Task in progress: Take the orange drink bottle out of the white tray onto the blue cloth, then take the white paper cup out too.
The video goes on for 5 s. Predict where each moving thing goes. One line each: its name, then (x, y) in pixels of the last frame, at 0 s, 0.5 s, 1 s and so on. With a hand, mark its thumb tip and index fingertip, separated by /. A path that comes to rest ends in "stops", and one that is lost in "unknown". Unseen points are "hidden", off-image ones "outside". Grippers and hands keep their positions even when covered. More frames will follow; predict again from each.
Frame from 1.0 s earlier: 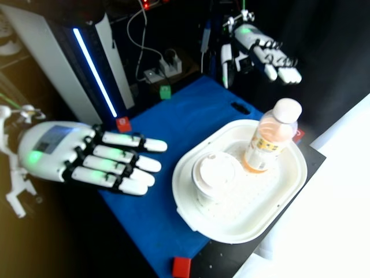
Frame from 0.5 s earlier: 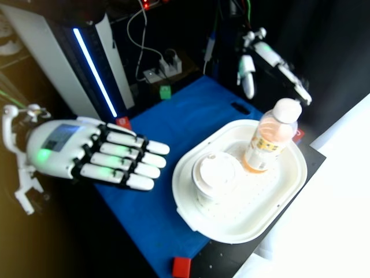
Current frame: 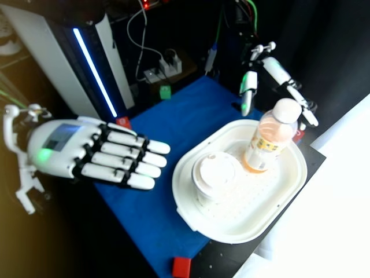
orange drink bottle with white cap: (270, 138) (267, 139) (265, 140) (258, 131) (251, 98) (235, 100) (219, 102) (203, 103) stops
left robot hand: (135, 135)/(168, 149) (136, 135)/(169, 148) (136, 135)/(169, 148) (136, 135)/(170, 147) (137, 136)/(170, 147) (137, 136)/(170, 147) (137, 136)/(170, 147) (136, 136)/(169, 147) (165, 140)/(201, 149) (213, 147)/(251, 151) (223, 160)/(267, 176)
right robot hand: (245, 114)/(316, 124) (245, 125)/(310, 133) (245, 137)/(303, 142) (238, 129)/(295, 137) (232, 100)/(297, 110) (220, 90)/(278, 105) (208, 80)/(258, 99) (197, 71)/(239, 94) (210, 67)/(261, 76) (229, 66)/(286, 65) (234, 66)/(293, 63)

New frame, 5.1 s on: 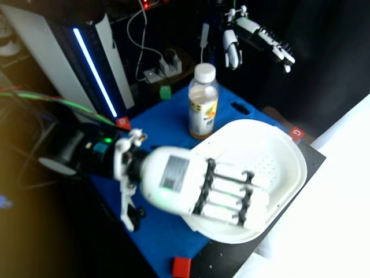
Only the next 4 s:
white paper cup with lid: (216, 181) (213, 180) (204, 167) (169, 126) (140, 133) (138, 136) stops
left robot hand: (223, 163)/(268, 182) (213, 156)/(250, 170) (200, 141)/(240, 144) (162, 101)/(193, 94) (133, 115)/(169, 122) (134, 120)/(183, 129) (125, 95)/(167, 95) (99, 81)/(143, 77) (66, 78)/(119, 81)
right robot hand: (235, 67)/(293, 63) (235, 66)/(294, 61) (235, 66)/(295, 61) (237, 65)/(296, 59) (236, 64)/(296, 58) (236, 64)/(295, 58) (238, 64)/(297, 56) (236, 62)/(296, 55) (236, 58)/(295, 51)

